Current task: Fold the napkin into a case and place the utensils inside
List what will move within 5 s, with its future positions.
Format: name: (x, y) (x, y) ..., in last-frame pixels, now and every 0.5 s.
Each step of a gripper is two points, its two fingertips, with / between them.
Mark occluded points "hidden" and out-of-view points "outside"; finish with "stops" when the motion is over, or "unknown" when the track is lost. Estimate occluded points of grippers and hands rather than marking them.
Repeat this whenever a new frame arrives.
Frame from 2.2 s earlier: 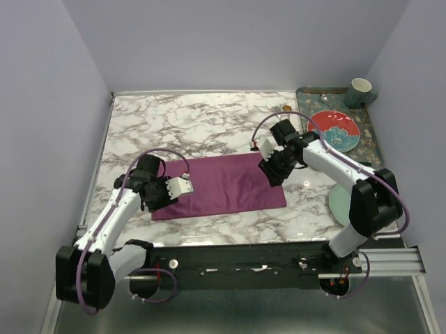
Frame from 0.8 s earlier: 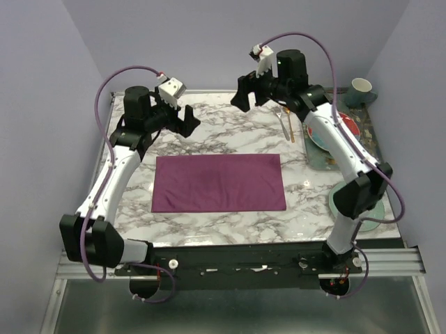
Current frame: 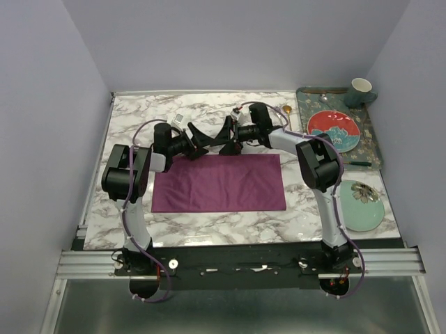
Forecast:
robot's left gripper: (208, 149)/(215, 140) (197, 150)/(202, 139) (176, 149)/(180, 139) (174, 142)/(180, 134) (184, 155)/(191, 146) (182, 156)/(190, 146) (178, 155)/(185, 145) (176, 155)/(183, 145) (174, 155)/(181, 145) (171, 146)/(179, 137) (149, 153)/(158, 152)
robot's right gripper: (211, 146)/(219, 154) (219, 148)/(226, 158) (221, 146)/(228, 157) (218, 148)/(224, 158) (203, 146)/(208, 157) (210, 148)/(215, 159) (227, 146)/(232, 157) (244, 146)/(249, 158) (256, 147)/(260, 158) (256, 143)/(262, 154) (265, 151)/(276, 158)

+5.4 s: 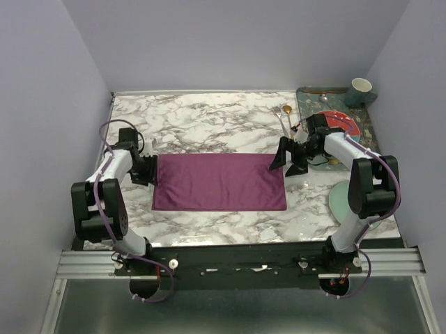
purple cloth napkin: (219, 183) (219, 183) (207, 181) (207, 180) (220, 183) (227, 184) (230, 184) (230, 183) (225, 185) (217, 186) (208, 187)
robot's left gripper: (149, 184)/(157, 184) (153, 184)/(161, 185) (147, 178)/(147, 178) (155, 159)/(155, 159) (199, 169)/(199, 169) (224, 180)/(224, 180) (240, 183)/(240, 183) (214, 160)/(225, 162) (188, 173)/(196, 174) (172, 175)/(178, 176) (149, 203)/(150, 204)
robot's right gripper: (271, 169)/(286, 175) (273, 170)/(288, 176) (273, 171)/(288, 177) (272, 172)/(287, 178) (271, 173)/(285, 180) (270, 176)/(283, 183) (270, 178)/(281, 184) (268, 179)/(278, 184) (254, 188)/(260, 191) (228, 196)/(239, 202) (249, 175)/(259, 179)

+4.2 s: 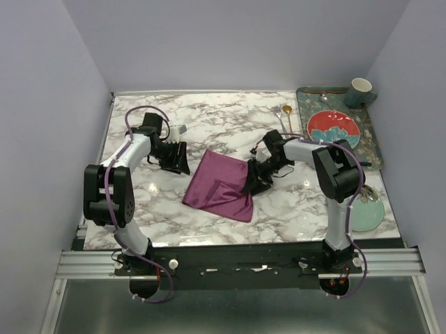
purple cloth napkin: (222, 186) (213, 187) (208, 187) (221, 183) (232, 179) stops
robot's left gripper: (181, 172)/(190, 173) (161, 182)/(164, 184) (153, 206)/(153, 206) (171, 193)/(171, 193) (190, 158)/(193, 162) (208, 152)/(212, 159) (215, 160)/(220, 167) (220, 161)/(225, 168) (223, 163)/(229, 169) stops
robot's right gripper: (243, 192)/(249, 195) (237, 195)/(248, 199) (249, 165)/(260, 168) (263, 163)/(272, 167) (268, 174)/(273, 176) (263, 179)/(267, 180) (263, 183)/(267, 184) (262, 180)/(264, 181) stops

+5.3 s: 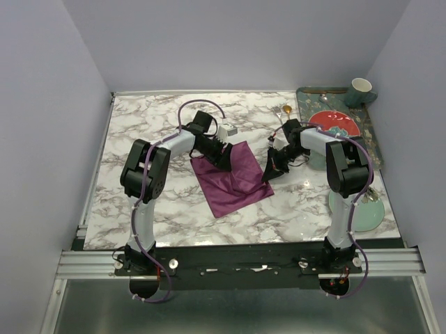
robot's left gripper: (225, 165)/(231, 170) (226, 166)/(231, 170) (220, 184)/(222, 187) (218, 164)/(222, 175) (225, 164)/(230, 172) (224, 175)/(227, 180) (219, 185)/(219, 186) (206, 194)/(206, 205) (218, 192)/(220, 206) (222, 197)/(222, 209) (224, 197)/(224, 211)

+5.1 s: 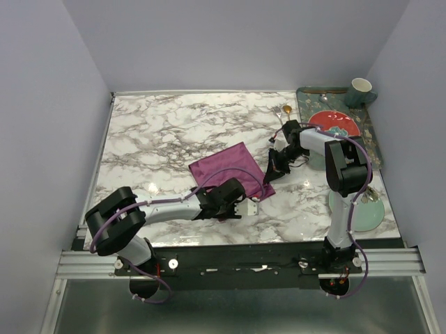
robot's left gripper: (223, 196)/(223, 209) (219, 192)/(219, 203) (218, 193)/(218, 199) (217, 198)/(217, 198) (222, 198)/(222, 198) (223, 204)/(223, 204) (225, 210)/(225, 210) (224, 210)/(224, 216) (209, 179)/(212, 186) (205, 185)/(208, 187) (207, 173)/(209, 176)
robot's right gripper: (264, 182)/(264, 182) (264, 182)/(264, 182) (264, 182)/(264, 182) (264, 182)/(264, 182) (265, 180)/(265, 180) (268, 184)/(268, 184) (271, 187)/(271, 187) (272, 189)/(272, 189) (272, 189)/(272, 189) (271, 191)/(271, 191) (267, 196)/(270, 198)

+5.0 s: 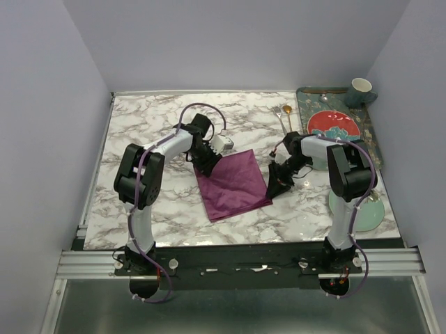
robot's left gripper: (207, 173)/(209, 176) (206, 132)/(219, 148) (224, 142)/(235, 141) (229, 155)/(236, 148) (218, 161)/(224, 152) (205, 167)/(210, 156) (216, 150)/(221, 149) (234, 162)/(234, 162) (228, 166)/(228, 166) stops
robot's right gripper: (267, 196)/(271, 198) (258, 154)/(272, 156) (231, 134)/(241, 142) (227, 146)/(237, 155) (227, 147)/(237, 157) (227, 147)/(237, 157) (230, 141)/(240, 148) (234, 163)/(241, 171) (241, 168)/(249, 176) (233, 163)/(240, 171) (233, 175)/(240, 185)

